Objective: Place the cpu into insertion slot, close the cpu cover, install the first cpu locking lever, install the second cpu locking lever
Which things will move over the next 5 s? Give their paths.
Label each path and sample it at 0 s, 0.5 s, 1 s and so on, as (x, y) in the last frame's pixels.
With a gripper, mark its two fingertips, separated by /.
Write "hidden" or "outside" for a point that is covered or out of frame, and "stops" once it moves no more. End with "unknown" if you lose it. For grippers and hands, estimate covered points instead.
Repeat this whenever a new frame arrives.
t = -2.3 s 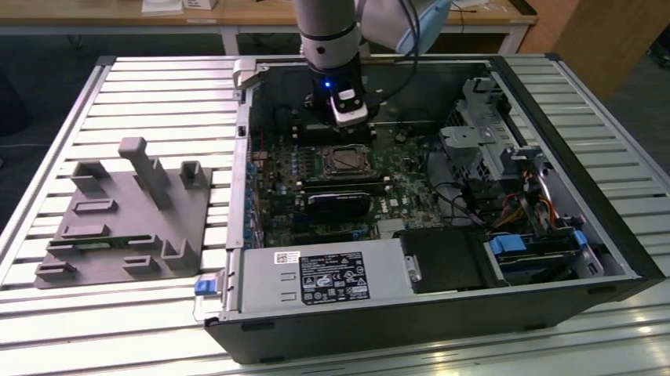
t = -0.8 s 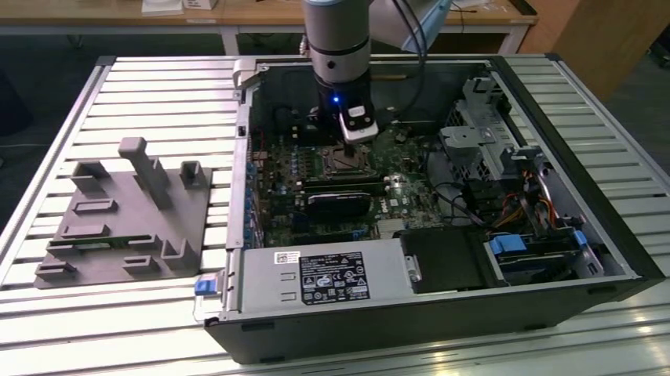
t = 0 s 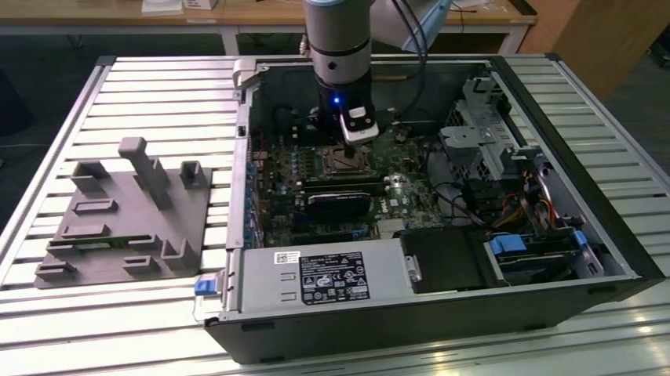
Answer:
gripper: (352, 159)/(352, 159) (352, 156)/(352, 156) (353, 150)/(353, 150) (354, 148)/(353, 148) (354, 148)/(353, 148) (354, 148)/(353, 148) (354, 148)/(353, 148) (354, 144)/(354, 144) (354, 144)/(354, 144) (355, 147)/(354, 147) (355, 150)/(355, 150)

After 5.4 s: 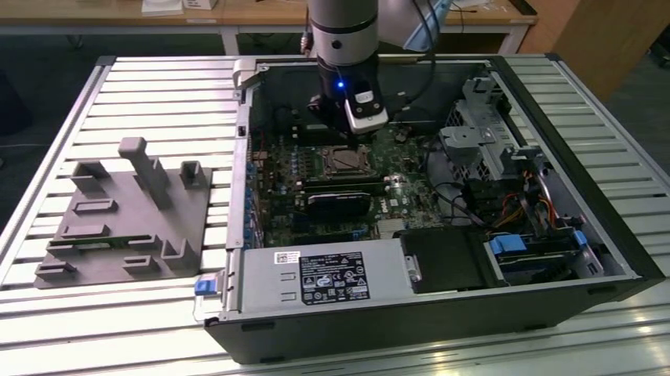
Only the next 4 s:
gripper: (356, 152)/(355, 152) (356, 157)/(356, 157) (356, 163)/(356, 163) (355, 166)/(355, 166) (351, 168)/(350, 168) (347, 172)/(347, 172) (344, 175)/(344, 175) stops

